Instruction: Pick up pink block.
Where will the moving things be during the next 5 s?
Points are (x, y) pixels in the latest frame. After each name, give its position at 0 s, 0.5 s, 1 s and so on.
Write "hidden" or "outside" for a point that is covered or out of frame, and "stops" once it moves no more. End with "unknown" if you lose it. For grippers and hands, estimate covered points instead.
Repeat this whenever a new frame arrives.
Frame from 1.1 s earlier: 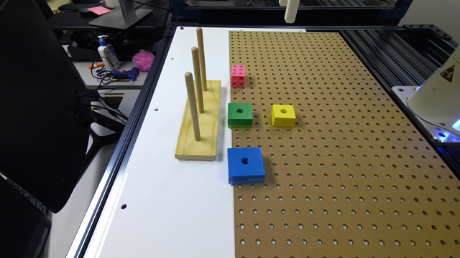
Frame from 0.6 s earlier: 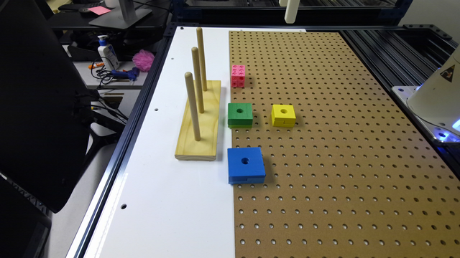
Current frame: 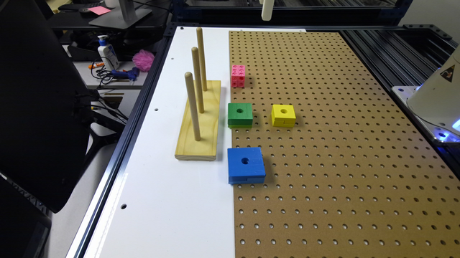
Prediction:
gripper: (265, 7) outside (265, 1) (256, 27) (255, 38) (249, 57) (245, 60) (243, 74) (238, 74) (237, 79) (237, 79)

